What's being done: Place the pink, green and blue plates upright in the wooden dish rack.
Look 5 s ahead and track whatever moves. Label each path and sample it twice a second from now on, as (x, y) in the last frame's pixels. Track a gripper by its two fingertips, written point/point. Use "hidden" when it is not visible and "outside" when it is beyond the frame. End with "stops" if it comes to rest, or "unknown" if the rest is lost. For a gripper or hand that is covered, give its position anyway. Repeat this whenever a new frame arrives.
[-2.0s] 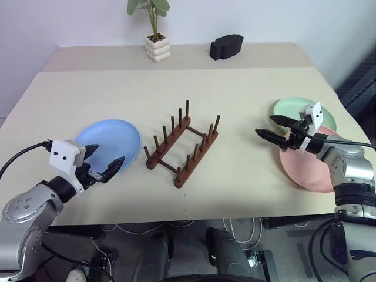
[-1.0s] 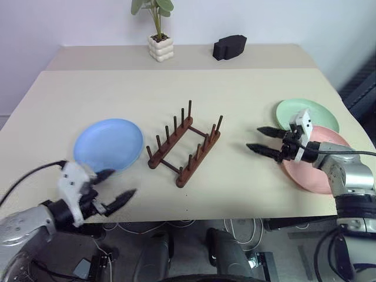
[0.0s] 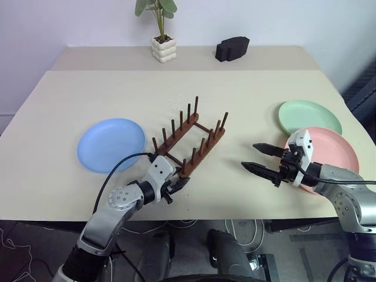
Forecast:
wooden dish rack: (190, 141) (207, 141) (222, 142) (222, 142) (222, 142) (223, 139) (219, 130) (217, 125) stops
left gripper: (180, 169)/(190, 178) (184, 162)/(191, 172) (190, 155)/(194, 168) (184, 147)/(190, 169) (186, 171)/(187, 173) (199, 162)/(200, 164) (191, 151)/(192, 153) (189, 150)/(190, 152) (202, 168)/(204, 170) (222, 177)/(223, 179) (219, 173)/(220, 175)
right gripper: (241, 163)/(253, 145) (239, 174)/(251, 155) (238, 181)/(250, 161) (240, 180)/(254, 162) (254, 180)/(255, 179) (249, 165)/(251, 163) (243, 153)/(245, 152) (245, 149)/(251, 143) (266, 163)/(287, 143) (277, 179)/(297, 167) (283, 170)/(287, 167)

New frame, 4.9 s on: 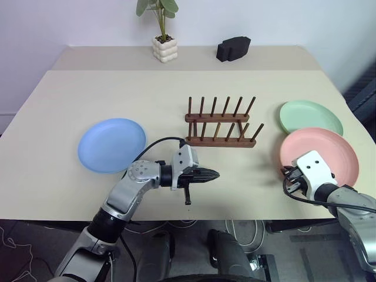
pink plate: (319, 160) (319, 152) (307, 51) (264, 46) (269, 60) (263, 72) (258, 88) (258, 98) (255, 105) stops
green plate: (310, 122) (310, 122) (310, 122) (310, 122) (310, 122) (310, 122) (310, 122) (310, 122) (310, 122) (311, 122) (332, 99)
left gripper: (219, 173)/(220, 176) (219, 170)/(219, 172) (215, 167)/(216, 169) (206, 158)/(206, 160) (203, 150)/(204, 152) (203, 149)/(204, 151) (202, 149)/(203, 150) (202, 150)/(203, 152) stops
right gripper: (281, 170)/(285, 167) (290, 170)/(293, 167) (289, 77)/(294, 72) (278, 45)/(283, 42) (285, 52)/(288, 49) (277, 61)/(280, 59) (270, 75)/(273, 73) (295, 87)/(306, 86) (298, 116)/(315, 110) (292, 130)/(300, 126) (301, 117)/(305, 115)

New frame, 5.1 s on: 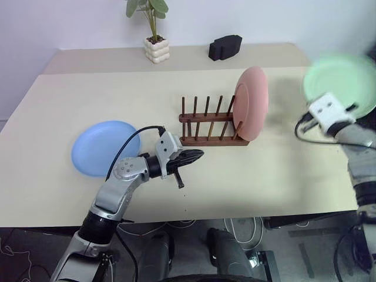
green plate: (342, 88) (297, 1) (218, 63) (222, 74) (224, 86) (224, 100) (224, 103) stops
left gripper: (203, 152)/(204, 153) (200, 147)/(201, 149) (197, 149)/(198, 150) (198, 148)/(199, 150) (198, 147)/(199, 149) (198, 147)/(199, 149) (198, 147)/(199, 149) (197, 146)/(199, 148) (121, 104)/(146, 116) (52, 140)/(81, 141) (73, 152)/(76, 153)
right gripper: (308, 107)/(312, 104) (273, 12)/(284, 6) (222, 67)/(226, 66) (224, 69)/(228, 68) (226, 75)/(229, 74) (223, 68)/(231, 70) (226, 69)/(233, 70) (231, 68)/(238, 69) (201, 115)/(214, 78) (180, 130)/(187, 89) (179, 134)/(185, 93)

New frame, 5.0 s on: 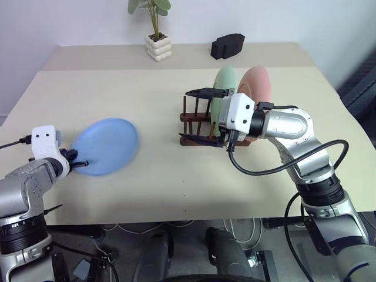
blue plate: (104, 146) (117, 62) (146, 61) (157, 68) (153, 69) (152, 33) (171, 53) (189, 73) (189, 77) (188, 80) (189, 90)
left gripper: (73, 152)/(76, 153) (69, 47)/(74, 48) (102, 39)/(107, 40) (116, 40)/(120, 42) (87, 29)/(117, 30) (21, 86)/(63, 88) (75, 107)/(108, 116) (129, 127)/(153, 145) (129, 126)/(153, 143) (127, 129)/(151, 145) (127, 130)/(150, 146)
right gripper: (179, 134)/(185, 93) (170, 120)/(177, 80) (160, 126)/(162, 90) (160, 118)/(157, 110) (158, 116)/(156, 110) (145, 74)/(152, 69) (164, 72)/(170, 69) (183, 70)/(188, 70) (182, 74)/(187, 74) (181, 78)/(186, 77) (178, 78)/(191, 78)

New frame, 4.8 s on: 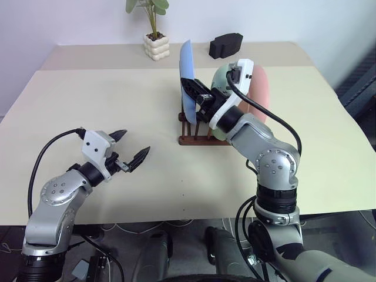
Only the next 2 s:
blue plate: (187, 82) (192, 103) stops
right gripper: (180, 79)/(186, 78) (173, 78)/(198, 79) (178, 78)/(201, 75) (238, 103)/(262, 95) (298, 127)/(323, 116)

